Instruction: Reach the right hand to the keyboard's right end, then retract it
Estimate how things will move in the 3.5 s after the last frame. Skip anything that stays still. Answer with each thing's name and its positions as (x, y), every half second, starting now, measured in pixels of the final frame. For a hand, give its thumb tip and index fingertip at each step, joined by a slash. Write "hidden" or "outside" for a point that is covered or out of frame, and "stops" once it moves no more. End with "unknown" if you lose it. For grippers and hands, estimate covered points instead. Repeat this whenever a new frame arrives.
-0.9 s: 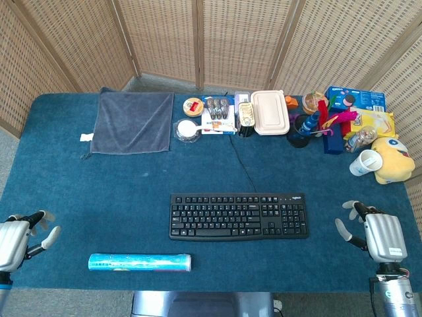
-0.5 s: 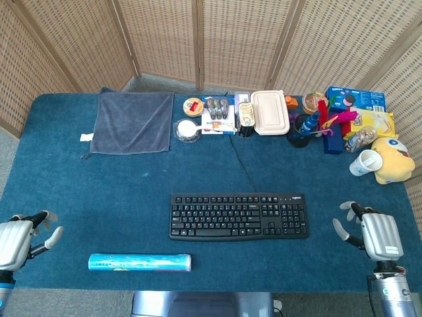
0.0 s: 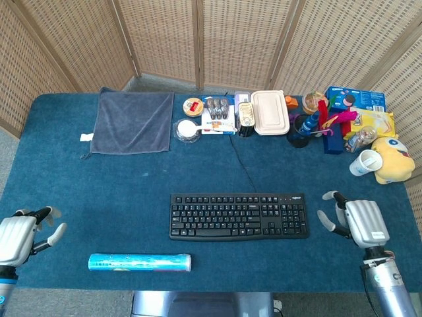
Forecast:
left robot hand: (65, 225)/(60, 215) (69, 222)/(65, 212) (72, 222)/(68, 213) (73, 223)/(69, 214) (73, 223)/(69, 214) (72, 223)/(68, 215) (67, 227)/(62, 219) (63, 230)/(59, 222)
right robot hand: (319, 212)/(324, 197) (306, 205)/(308, 205) (297, 208)/(302, 209) (292, 210)/(298, 213) (289, 211)/(296, 213) (295, 208)/(301, 210) (321, 209)/(324, 206) (337, 209)/(338, 203)

